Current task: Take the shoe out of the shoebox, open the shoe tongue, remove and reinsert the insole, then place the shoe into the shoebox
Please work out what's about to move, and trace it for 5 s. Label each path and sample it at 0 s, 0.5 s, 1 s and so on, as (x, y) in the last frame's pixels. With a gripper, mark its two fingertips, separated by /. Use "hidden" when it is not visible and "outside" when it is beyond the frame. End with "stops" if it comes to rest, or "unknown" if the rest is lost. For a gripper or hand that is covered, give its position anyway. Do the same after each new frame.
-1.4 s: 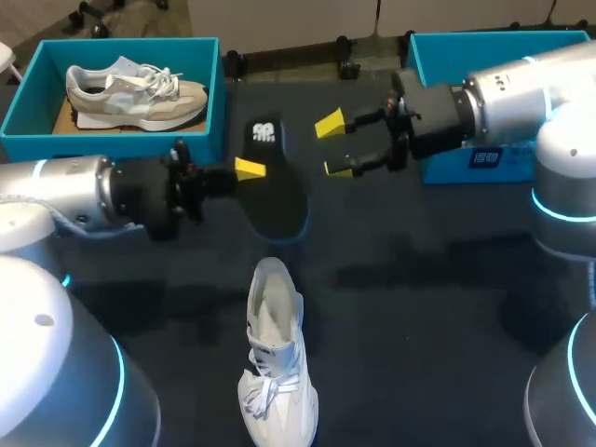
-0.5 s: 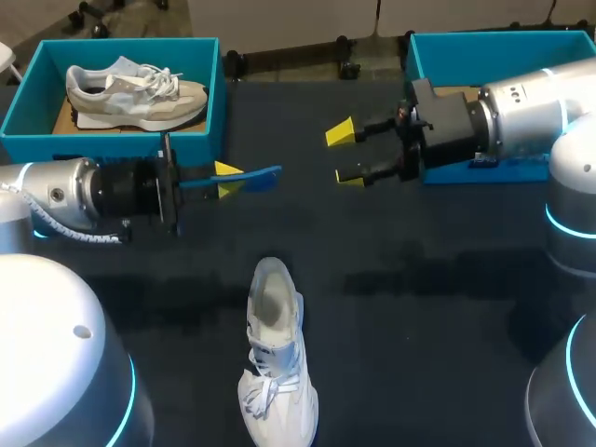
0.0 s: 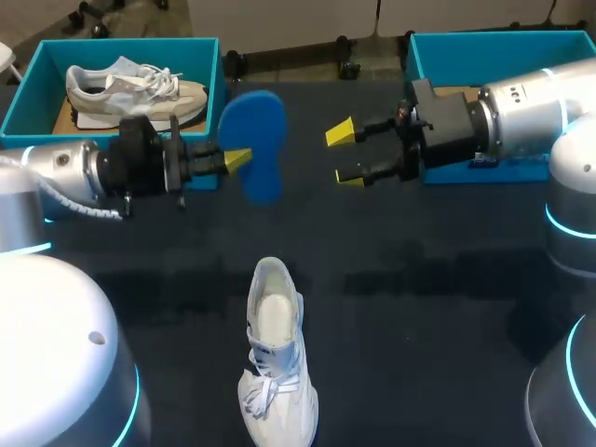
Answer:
black and blue insole: (255, 142) (255, 148) (255, 154) (256, 162) (266, 174) (269, 170) (271, 171) stops
robot's left gripper: (249, 147)/(250, 151) (236, 142)/(236, 144) (240, 144)/(240, 144) (250, 150)/(250, 148) (259, 155)/(258, 152) (262, 152)/(262, 150) stops
robot's right gripper: (327, 143)/(336, 176) (327, 143)/(336, 176) (327, 143)/(336, 176) (327, 143)/(336, 176) (326, 148)/(338, 179) (313, 119)/(342, 150) (280, 97)/(329, 121) (247, 90)/(313, 101) (226, 111)/(295, 102) (231, 116)/(298, 102) (272, 117)/(339, 112)

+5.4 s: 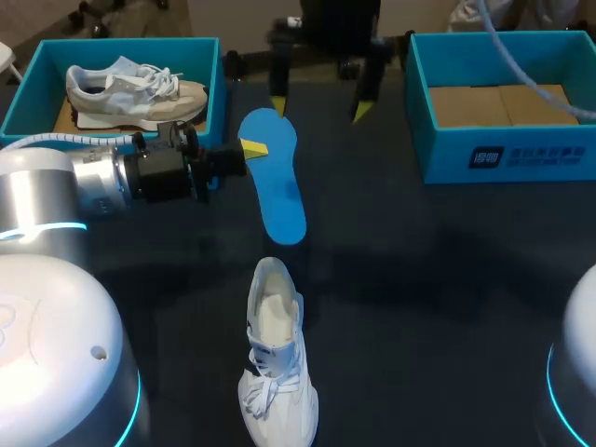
black and blue insole: (274, 173) (274, 173) (269, 166) (264, 160) (256, 144) (248, 127) (242, 112) (242, 115) (244, 135) (246, 142) (247, 145)
robot's left gripper: (266, 153)/(266, 150) (266, 153)/(266, 150) (266, 152)/(266, 150) (259, 144)/(258, 142) (248, 140)/(248, 140) (246, 125)/(246, 126) (238, 127)/(238, 129) (239, 125)/(239, 129) (241, 133)/(241, 137) (240, 134)/(241, 137) (242, 140)/(242, 143)
robot's right gripper: (283, 116)/(348, 120) (294, 131)/(349, 145) (304, 135)/(344, 162) (317, 131)/(335, 167) (326, 130)/(329, 171) stops

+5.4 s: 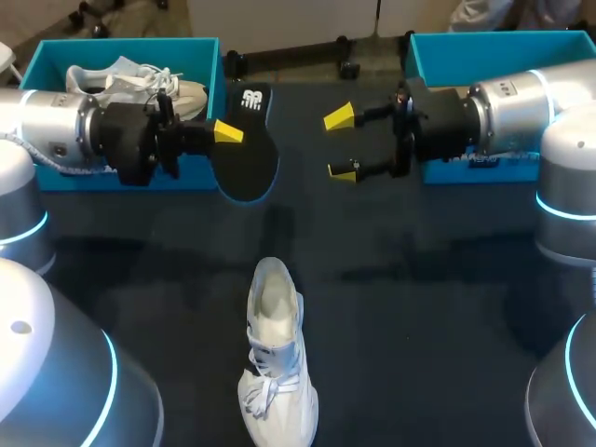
black and blue insole: (246, 146) (244, 147) (246, 148) (248, 149) (250, 150) (253, 149) (261, 147) (266, 147) stops
robot's left gripper: (241, 140)/(241, 143) (240, 140)/(240, 143) (239, 142)/(239, 145) (240, 143)/(241, 145) (245, 144)/(245, 147) (248, 144)/(248, 147) (257, 140)/(257, 143) stops
robot's right gripper: (325, 128)/(329, 169) (325, 129)/(328, 169) (306, 135)/(311, 171) (299, 139)/(305, 173) (288, 145)/(297, 176) (277, 145)/(286, 176) (266, 153)/(273, 171) (264, 154)/(269, 167) (265, 153)/(269, 164) (265, 156)/(268, 165) (265, 161)/(266, 166)

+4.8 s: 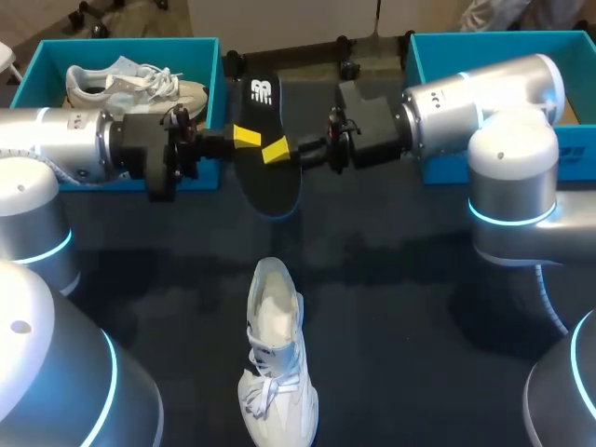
black and blue insole: (266, 149) (267, 151) (274, 152) (282, 155) (288, 157) (292, 166) (291, 174) (289, 176) (285, 186) (283, 193) (279, 205)
robot's left gripper: (259, 142)/(260, 144) (260, 143)/(260, 146) (236, 133)/(232, 167) (215, 140)/(202, 184) (205, 128)/(194, 182) (190, 140)/(176, 197) (189, 148)/(168, 202) (187, 157)/(172, 211) (190, 192)/(187, 236) (193, 193)/(192, 236) (209, 236)/(197, 278)
robot's right gripper: (264, 159)/(267, 167) (265, 164)/(265, 165) (273, 166)/(274, 167) (280, 169)/(280, 170) (284, 170)/(284, 171) (292, 178)/(293, 179) (290, 195)/(291, 196) (287, 197)/(288, 198) (284, 214)/(285, 214) (283, 220)/(283, 220) (272, 245)/(273, 245)

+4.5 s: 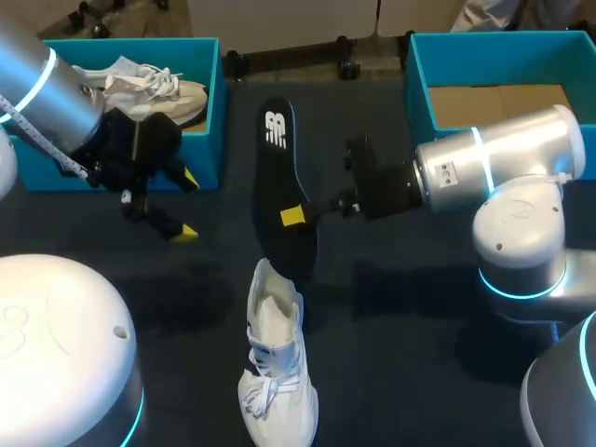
black and blue insole: (283, 193) (279, 205) (274, 217) (272, 225) (269, 225) (267, 226) (268, 227) (271, 229) (274, 230) stops
robot's left gripper: (193, 193)/(192, 236) (209, 236)/(197, 278) (216, 242)/(203, 284) (228, 261)/(217, 303) (228, 269)/(218, 310) (232, 276)/(223, 318) (238, 279)/(229, 320) (238, 281)/(229, 323) (238, 281)/(229, 323) (238, 281)/(229, 323) (240, 286)/(231, 328)
robot's right gripper: (283, 220)/(283, 220) (272, 245)/(273, 245) (272, 250)/(273, 249) (271, 256)/(271, 256) (268, 256)/(269, 255) (263, 254)/(263, 254) (263, 259)/(264, 259) (266, 266)/(267, 266) (269, 259)/(270, 258) stops

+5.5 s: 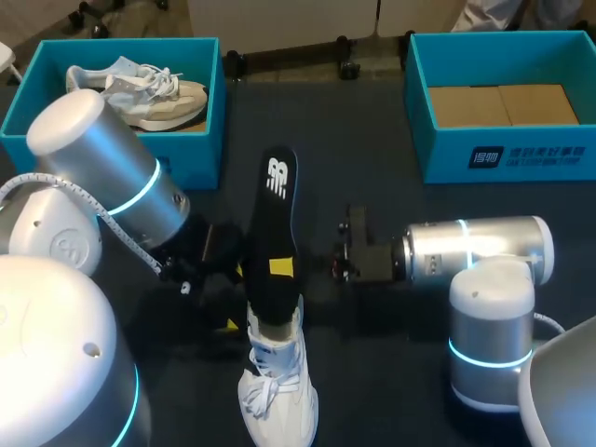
black and blue insole: (274, 238) (275, 249) (276, 261) (275, 271) (273, 274) (270, 272) (272, 272) (273, 278) (274, 288) (274, 296) (272, 296)
robot's right gripper: (270, 267)/(271, 267) (272, 275)/(272, 275) (273, 284)/(273, 284) (273, 304)/(273, 303) (270, 307)/(271, 303) (265, 301)/(267, 295) (260, 286)/(262, 281) (258, 278)/(259, 277) (261, 297)/(261, 296) (262, 305)/(264, 301) (257, 289)/(260, 282)

